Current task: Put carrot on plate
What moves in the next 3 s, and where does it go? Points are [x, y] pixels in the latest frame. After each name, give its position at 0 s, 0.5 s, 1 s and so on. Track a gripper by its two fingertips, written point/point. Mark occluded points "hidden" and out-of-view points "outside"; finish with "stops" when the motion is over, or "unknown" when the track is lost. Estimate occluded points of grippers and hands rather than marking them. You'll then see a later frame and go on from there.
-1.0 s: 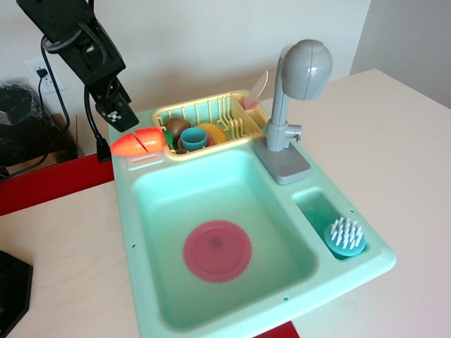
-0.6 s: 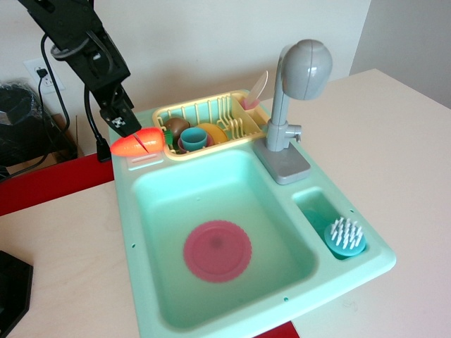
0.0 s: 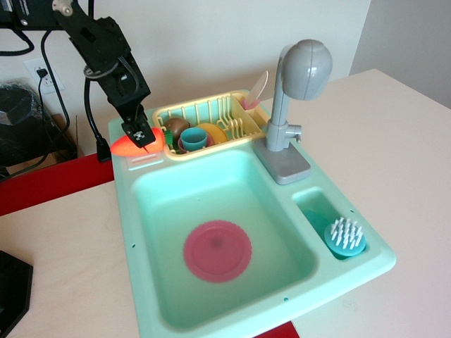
orange toy carrot: [141, 142] [141, 142] [151, 155] [175, 187] [200, 219] [218, 247] [214, 258]
black robot gripper: [147, 144]/[140, 122] [150, 150]/[143, 128] [158, 165]/[152, 144] [180, 200]/[174, 178] [201, 235]/[196, 212] [218, 267]/[213, 240] [214, 287]/[213, 249]

